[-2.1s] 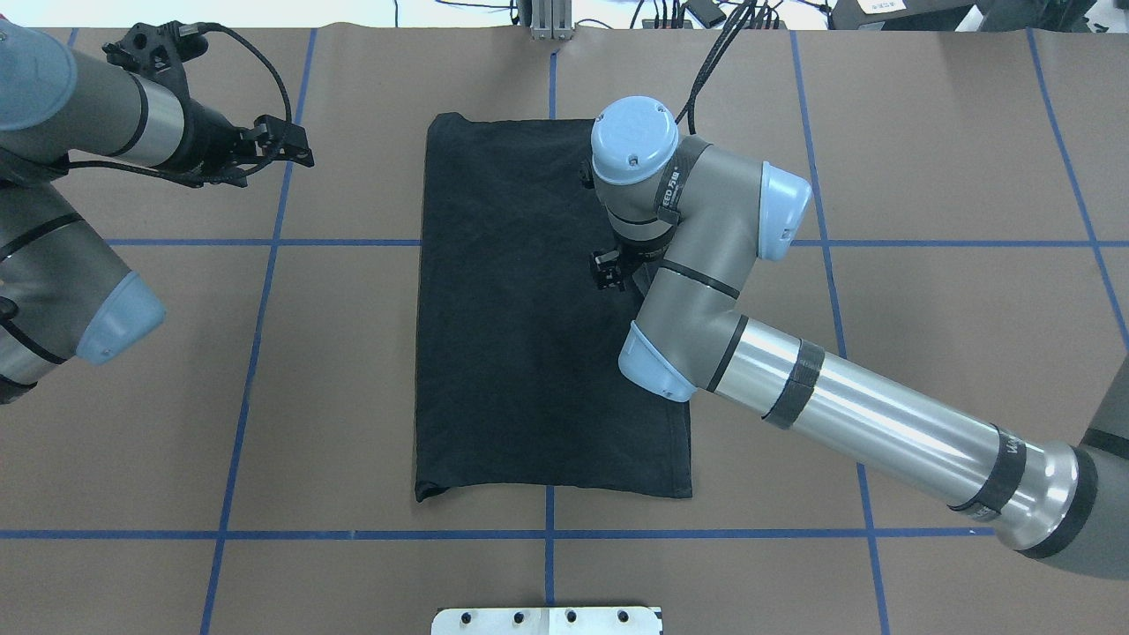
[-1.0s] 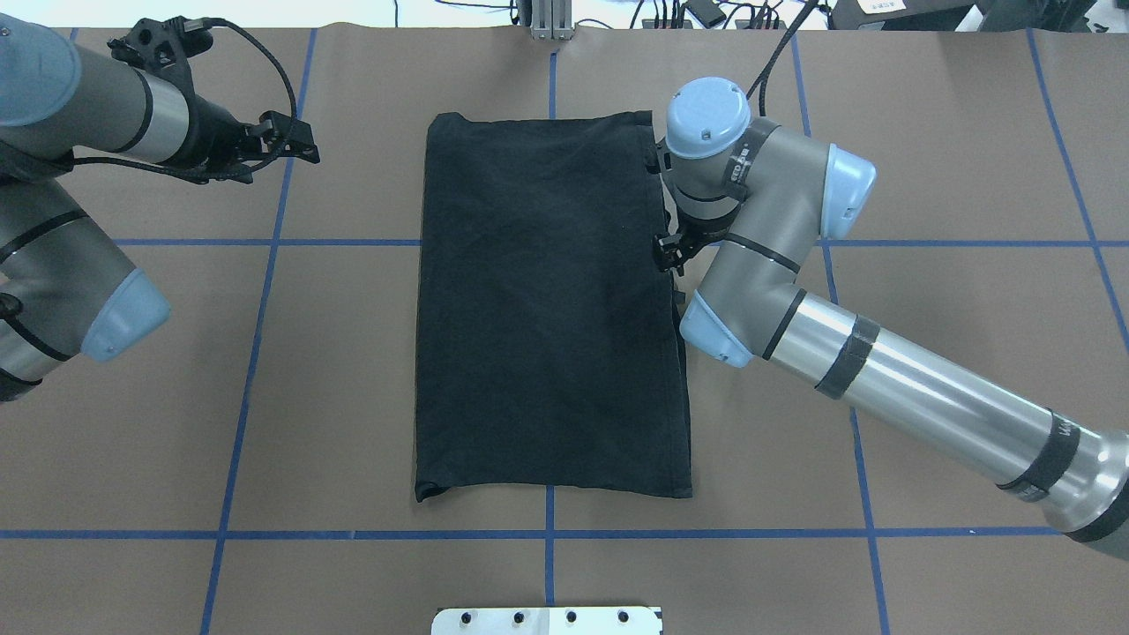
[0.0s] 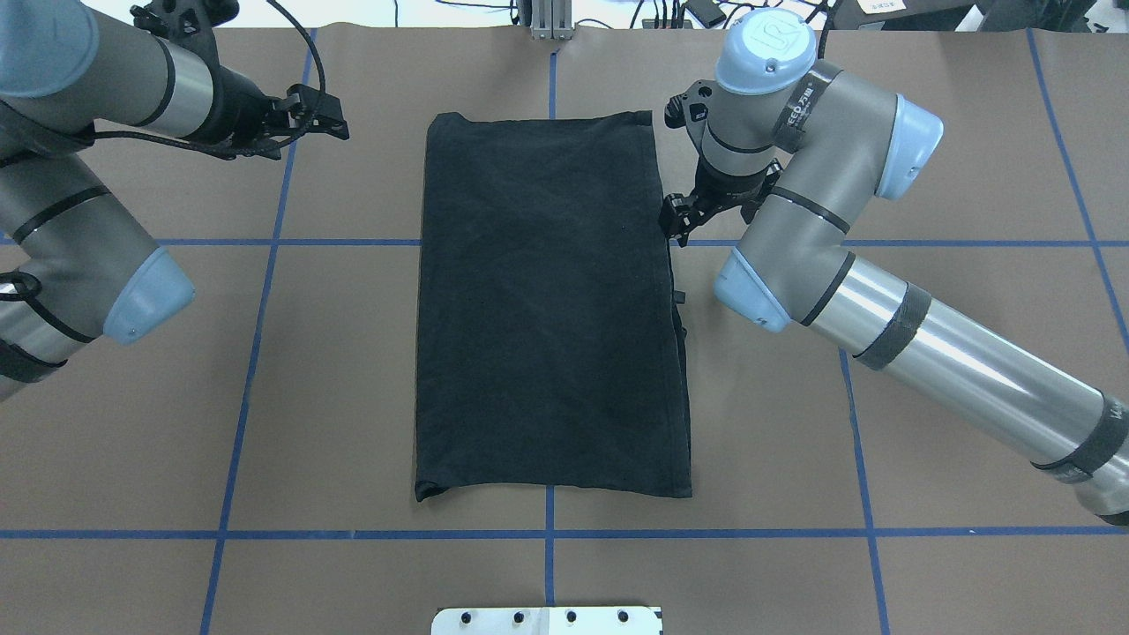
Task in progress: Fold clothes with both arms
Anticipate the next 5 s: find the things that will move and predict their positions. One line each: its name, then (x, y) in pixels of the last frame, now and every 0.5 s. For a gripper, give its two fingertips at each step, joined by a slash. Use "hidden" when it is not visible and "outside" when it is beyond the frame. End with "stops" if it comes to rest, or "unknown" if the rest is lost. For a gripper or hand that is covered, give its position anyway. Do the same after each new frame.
robot's left gripper: (281, 151)/(344, 133) (286, 149)/(349, 131) (305, 233)/(361, 210) (366, 365)/(418, 338) (385, 440)/(439, 415) (393, 476)/(449, 453) (402, 497)/(458, 476) (411, 496)/(460, 478) (417, 494)/(460, 478) (425, 492)/(462, 478) (448, 483)/(451, 482)
robot's right gripper: (682, 243)/(742, 222) (628, 271)/(695, 265) (646, 299)/(718, 301) (657, 308)/(728, 317) (663, 324)/(731, 333) (661, 326)/(730, 335) stops

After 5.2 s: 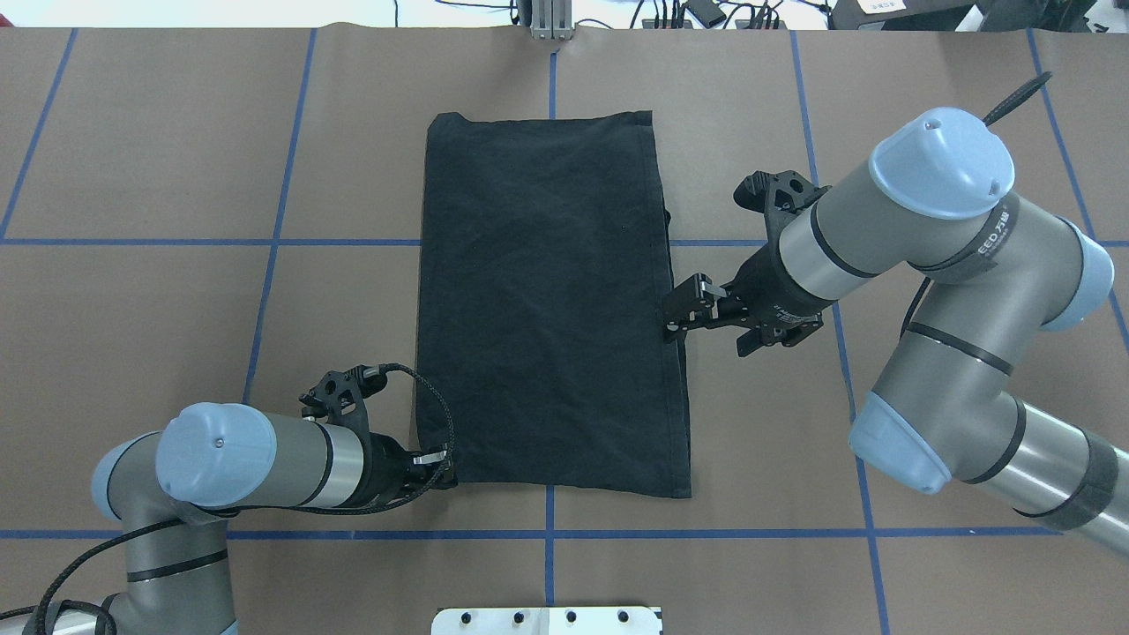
robot's right gripper: (667, 336)/(735, 349) (641, 365)/(710, 387) (634, 414)/(704, 436) (632, 431)/(702, 447) (623, 436)/(692, 446) (623, 445)/(692, 454) (627, 447)/(696, 456) (630, 456)/(698, 464) (629, 463)/(695, 472) (646, 467)/(687, 473) (651, 465)/(693, 470)

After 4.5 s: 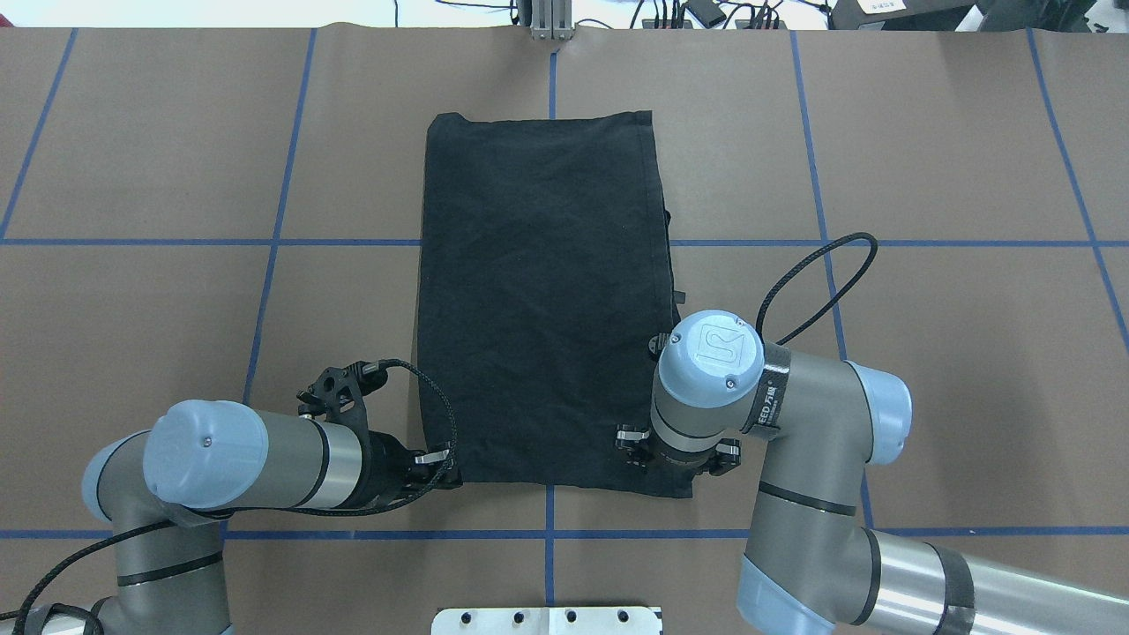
robot's right gripper: (646, 467)/(687, 473) (651, 465)/(693, 470) (648, 463)/(698, 470) (645, 463)/(701, 470) (646, 463)/(698, 470) (652, 465)/(692, 471) (651, 464)/(697, 470) (655, 466)/(695, 471) (666, 474)/(679, 476) (660, 477)/(663, 477) (649, 468)/(653, 468)

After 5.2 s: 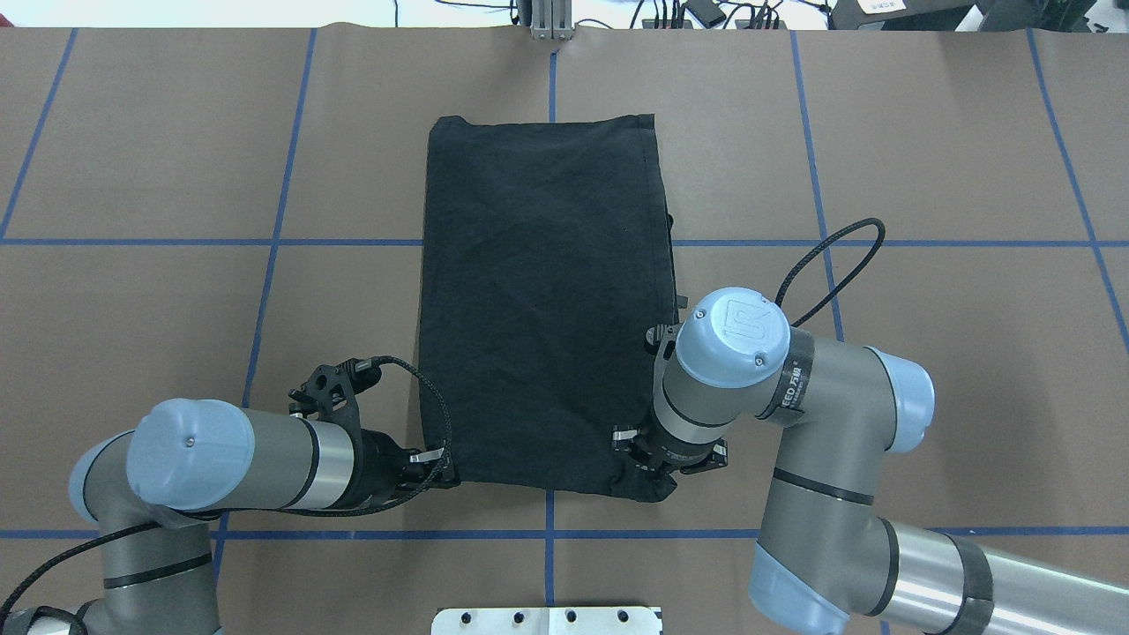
black garment: (550, 310) (554, 336) (554, 342) (556, 319) (558, 279) (555, 265) (553, 255) (551, 247) stops
robot's left gripper: (452, 478)/(456, 476) (443, 491)/(447, 489) (451, 521)/(455, 520) (439, 446)/(442, 444) (466, 295)/(469, 292) (456, 193)/(459, 190) (464, 166)/(468, 164) (458, 162)/(461, 159) (449, 148)/(452, 145) (461, 138)/(470, 130) (445, 138)/(485, 97)
robot's right gripper: (651, 472)/(655, 473) (679, 508)/(682, 508) (677, 522)/(681, 522) (690, 443)/(694, 443) (685, 329)/(689, 330) (654, 245)/(658, 247) (665, 201)/(668, 202) (662, 183)/(665, 184) (663, 177)/(666, 178) (668, 167)/(672, 169) (648, 130)/(698, 152)

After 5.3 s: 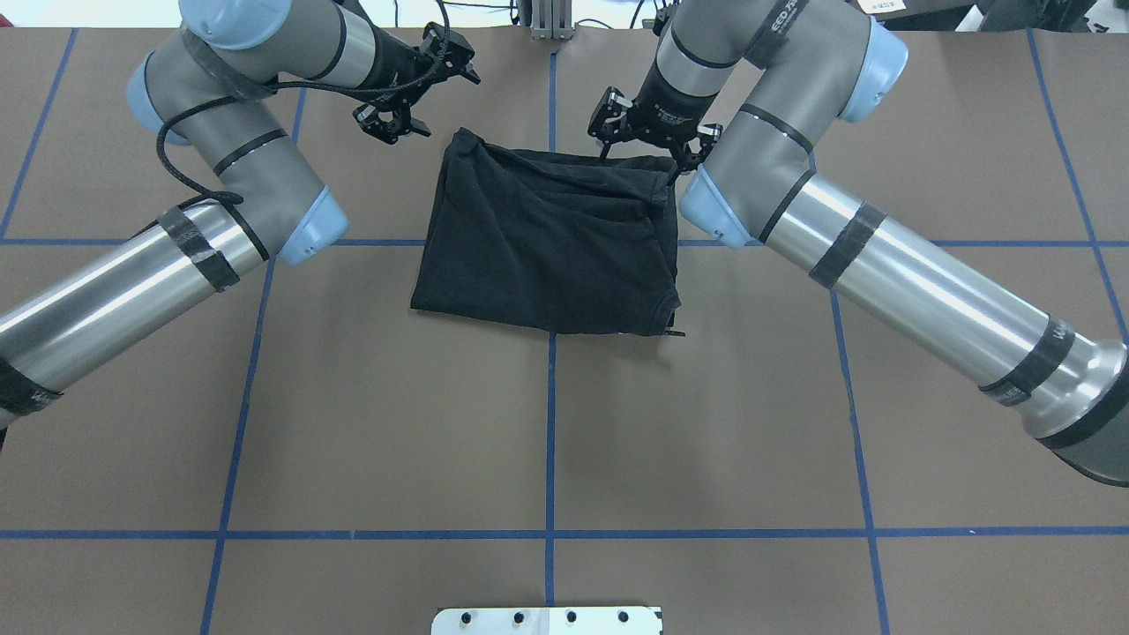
robot's left gripper: (429, 130)/(474, 83) (391, 145)/(438, 103) (377, 157)/(427, 118) (373, 162)/(423, 124) (370, 166)/(420, 127) stops
robot's right gripper: (607, 158)/(669, 179) (599, 176)/(662, 174) (612, 207)/(670, 189) (618, 238)/(657, 222) (629, 231)/(659, 217) (635, 224)/(662, 212) (630, 229)/(654, 218) (641, 222)/(641, 222) (646, 198)/(646, 198) (644, 204)/(644, 203) (632, 217)/(653, 207)

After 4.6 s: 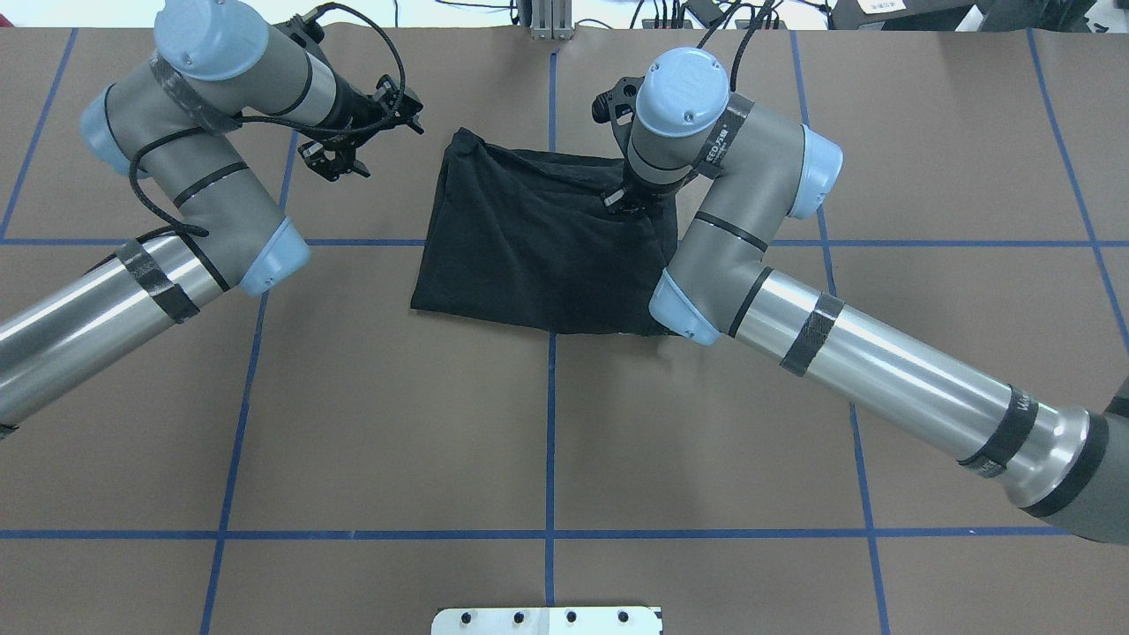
robot's left gripper: (368, 170)/(417, 132) (367, 170)/(416, 132) (368, 170)/(417, 131) (368, 170)/(417, 131) (368, 170)/(417, 131) (369, 170)/(418, 131) (371, 168)/(420, 129) (374, 165)/(423, 126) (350, 158)/(401, 122) (212, 138)/(272, 123) (19, 121)/(89, 129)
robot's right gripper: (641, 208)/(642, 208) (627, 219)/(658, 205) (622, 224)/(664, 205) (623, 229)/(656, 214) (634, 229)/(646, 224) (642, 222)/(642, 222) (662, 186)/(662, 186) (664, 179)/(664, 179) (682, 153)/(715, 145) (787, 110)/(864, 99) (917, 101)/(997, 89)

